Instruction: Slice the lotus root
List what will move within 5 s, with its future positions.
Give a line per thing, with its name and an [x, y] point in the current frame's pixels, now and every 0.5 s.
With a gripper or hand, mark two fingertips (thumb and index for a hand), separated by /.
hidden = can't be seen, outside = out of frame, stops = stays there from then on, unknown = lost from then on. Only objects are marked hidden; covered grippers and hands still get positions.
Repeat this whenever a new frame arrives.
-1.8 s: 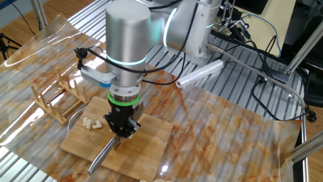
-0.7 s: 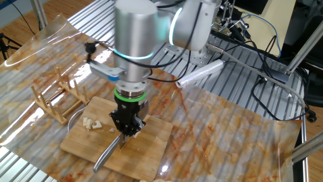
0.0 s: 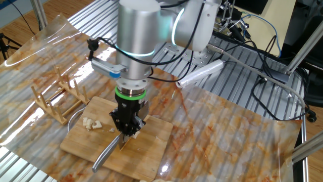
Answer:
steel cleaver: [125, 133] [121, 136] [118, 139] [115, 139] [111, 138] [112, 139] [113, 142] [113, 144] [115, 142] stops
lotus root chunk: [133, 133] hidden hidden hidden hidden hidden [123, 140] [122, 141] hidden hidden hidden
gripper: [125, 140]/[125, 140] [121, 143]/[120, 143] [120, 147]/[120, 147] [116, 146]/[115, 146] [112, 145]/[112, 145] [111, 144]/[111, 144] [113, 151]/[113, 151] [112, 151]/[112, 151] [115, 153]/[115, 153] [117, 148]/[117, 148] [116, 147]/[116, 147]

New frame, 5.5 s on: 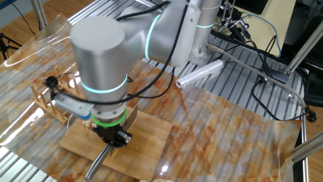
steel cleaver: [114, 141] [113, 141] [112, 140] [111, 140] [110, 140] [109, 139] [107, 137] [103, 136] stops
human hand: outside outside outside outside outside outside [106, 167]/[121, 143] [102, 158]/[114, 136] [101, 153]/[111, 136] [106, 154]/[115, 141] outside
gripper: [115, 147]/[114, 147] [113, 146]/[113, 146] [113, 146]/[113, 146] [112, 146]/[112, 146] [112, 144]/[112, 144] [111, 145]/[111, 145] [107, 140]/[107, 140] [104, 141]/[103, 141] stops

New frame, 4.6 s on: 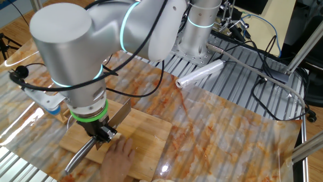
steel cleaver: [101, 135] [101, 136] [103, 137] [106, 135] [109, 130] [112, 127] [111, 127] [111, 126] [113, 126] [115, 130] [116, 132]
gripper: [102, 141]/[101, 141] [102, 141]/[101, 141] [103, 143]/[103, 143] [107, 141]/[107, 141] [111, 137]/[110, 137] [113, 134]/[113, 134] [112, 132]/[111, 132] [113, 132]/[113, 132] [113, 131]/[113, 131] [116, 136]/[116, 136] [118, 139]/[117, 139]

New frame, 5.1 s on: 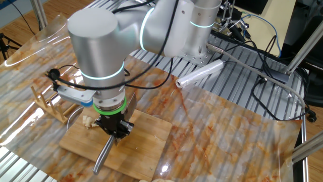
steel cleaver: [117, 131] [117, 130] [118, 130] [114, 131] [114, 130] [114, 133] [113, 138] stops
gripper: [118, 139]/[118, 139] [118, 137]/[118, 137] [119, 140]/[119, 140] [115, 141]/[114, 141] [115, 139]/[115, 139] [114, 143]/[114, 143] [112, 146]/[112, 146] [113, 148]/[113, 148] stops

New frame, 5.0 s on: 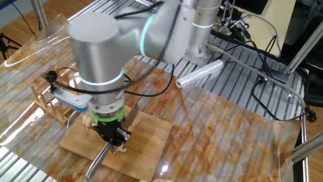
steel cleaver: [114, 138] [115, 136] [113, 134] [109, 132] [108, 133] [108, 133] [109, 133] [111, 133] stops
gripper: [116, 148]/[116, 148] [118, 145]/[118, 144] [114, 141]/[113, 141] [110, 140]/[110, 140] [109, 141]/[109, 141] [110, 141]/[109, 141] [110, 141]/[110, 141] [113, 141]/[112, 141] stops

